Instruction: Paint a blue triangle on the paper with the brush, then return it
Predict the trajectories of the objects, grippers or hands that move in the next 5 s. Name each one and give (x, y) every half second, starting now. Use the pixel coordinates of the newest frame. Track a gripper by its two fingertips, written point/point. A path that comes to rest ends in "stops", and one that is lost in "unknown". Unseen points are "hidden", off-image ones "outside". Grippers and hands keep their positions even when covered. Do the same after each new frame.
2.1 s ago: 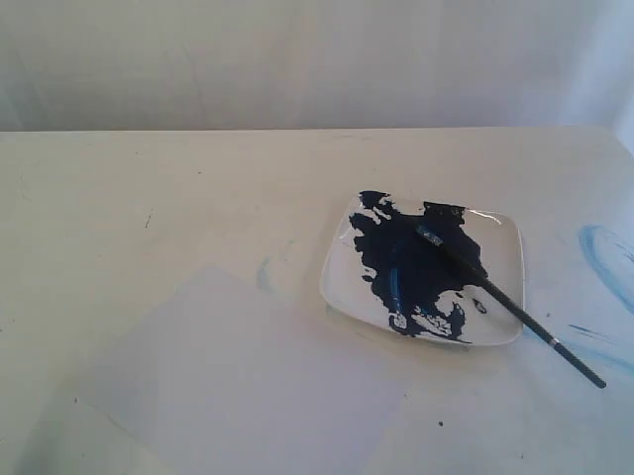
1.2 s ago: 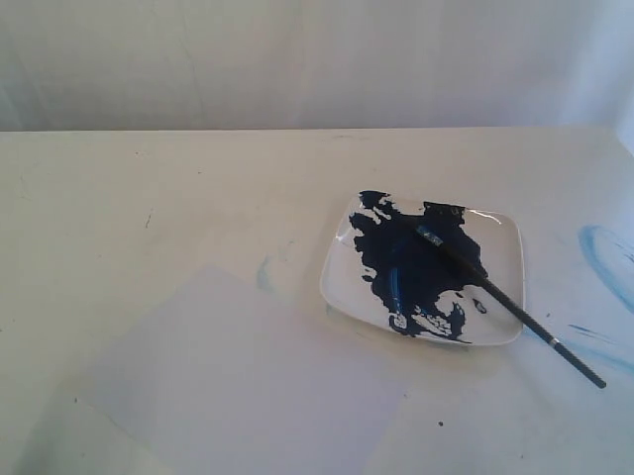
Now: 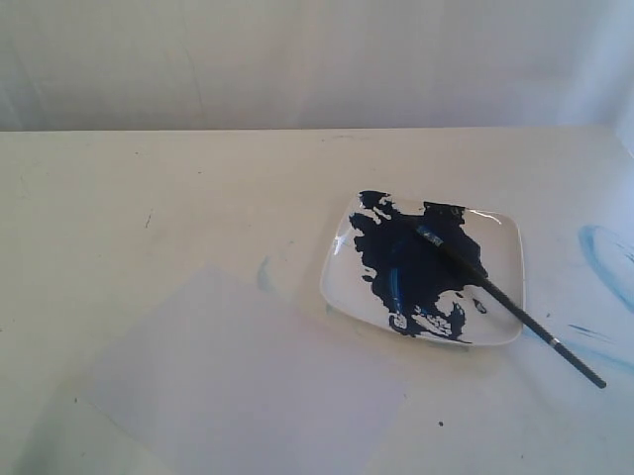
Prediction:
black paintbrush: (504, 301) (504, 301) (504, 301) (504, 301) (505, 300) (509, 297) (513, 294) (517, 291) (524, 281) (527, 276) (527, 276)
robot's right gripper: outside (541, 331)/(541, 331) (543, 340)/(543, 340) (520, 315)/(520, 315) (527, 330)/(527, 330) (535, 372)/(535, 372) (545, 355)/(545, 355) (557, 340)/(557, 340) (557, 314)/(557, 314) (557, 310)/(557, 310) (532, 311)/(532, 311)

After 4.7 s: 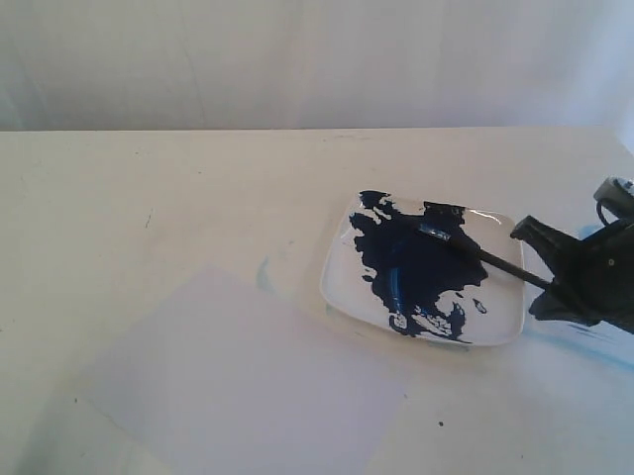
black paintbrush: (527, 276) (527, 276) (527, 276) (527, 276) (528, 275) (529, 272) (530, 269) (531, 266) (532, 265) stops
robot's right gripper: (541, 314)/(541, 314) (546, 314)/(546, 314) (562, 304)/(578, 329) (562, 275)/(591, 325) (568, 269)/(591, 320) (570, 272)/(591, 321) (577, 265)/(594, 314) (575, 254)/(589, 303) (563, 264)/(576, 312) (562, 268)/(571, 303) (568, 257)/(575, 292)

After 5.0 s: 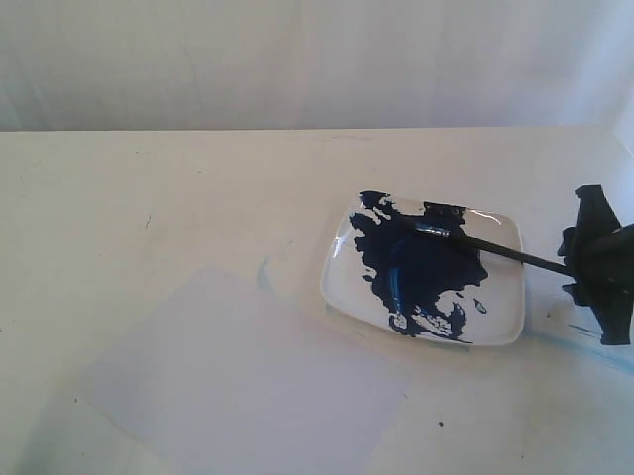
black paintbrush: (534, 261) (534, 259) (534, 257) (534, 256) (533, 260) (532, 266) (531, 269) (533, 255) (534, 208) (536, 158) (517, 117)
robot's right gripper: (568, 257)/(575, 292) (569, 259)/(575, 287) (571, 256)/(576, 285) (572, 259)/(576, 282) (572, 261)/(575, 280) (573, 262)/(576, 275) (574, 266)/(576, 277) (578, 256)/(579, 267) (592, 192)/(594, 203) (594, 117)/(600, 126) (531, 62)/(540, 66)

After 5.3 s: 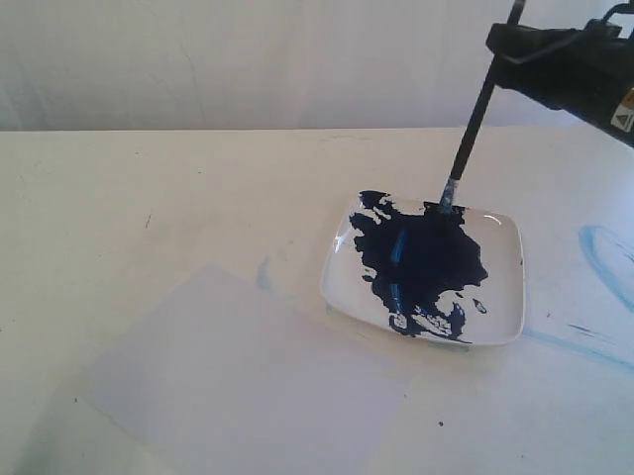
black paintbrush: (484, 97) (473, 97) (462, 97) (453, 97) (456, 97) (459, 96) (459, 97) (453, 105) (446, 112) (444, 115) (444, 118)
robot's left gripper: outside outside outside outside outside outside outside (122, 274)/(125, 275) (121, 319)/(124, 319) (124, 346)/(127, 347) (123, 345)/(126, 346)
robot's right gripper: (493, 35)/(502, 35) (460, 55)/(469, 53) (452, 51)/(461, 49) (452, 35)/(461, 31) (454, 32)/(463, 28) (457, 40)/(466, 36) (457, 40)/(466, 36) (451, 49)/(460, 45) (437, 62)/(445, 57) stops

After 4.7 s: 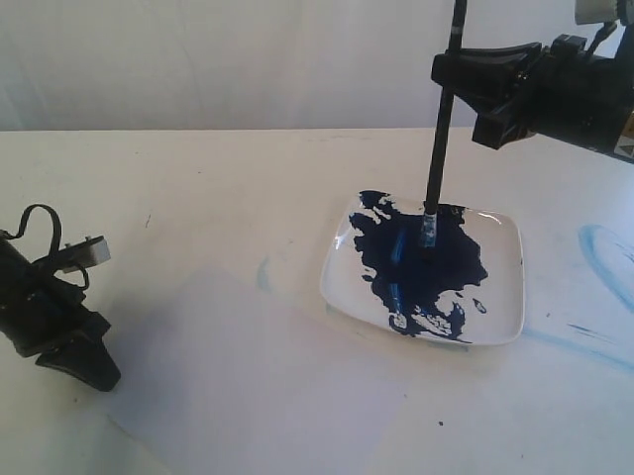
black paintbrush: (444, 116) (444, 119) (451, 126) (443, 121) (364, 119) (258, 138) (218, 145) (208, 166) (206, 178) (198, 191) (196, 198)
robot's right gripper: (436, 65)/(443, 60) (434, 68)/(442, 64) (444, 84)/(452, 79) (446, 69)/(455, 65) (353, 56)/(360, 51) (235, 76)/(245, 71) (198, 98)/(212, 94) (187, 122)/(200, 118) (191, 136)/(204, 133) (173, 148)/(187, 146) (180, 154)/(194, 151)

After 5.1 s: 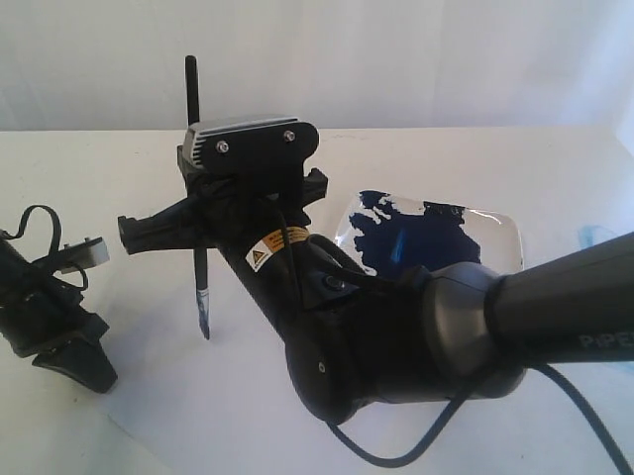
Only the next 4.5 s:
black paintbrush: (197, 198) (196, 206) (196, 212) (198, 220) (200, 228) (200, 233) (204, 238) (206, 247) (206, 256) (203, 266)
robot's right gripper: (180, 154)/(194, 151) (180, 161)/(194, 158) (178, 166)/(193, 164) (181, 174)/(195, 171) (183, 180)/(197, 177) (183, 186)/(197, 183) (185, 191)/(199, 189) (186, 197)/(200, 194) (187, 205)/(201, 202) (182, 210)/(196, 207)

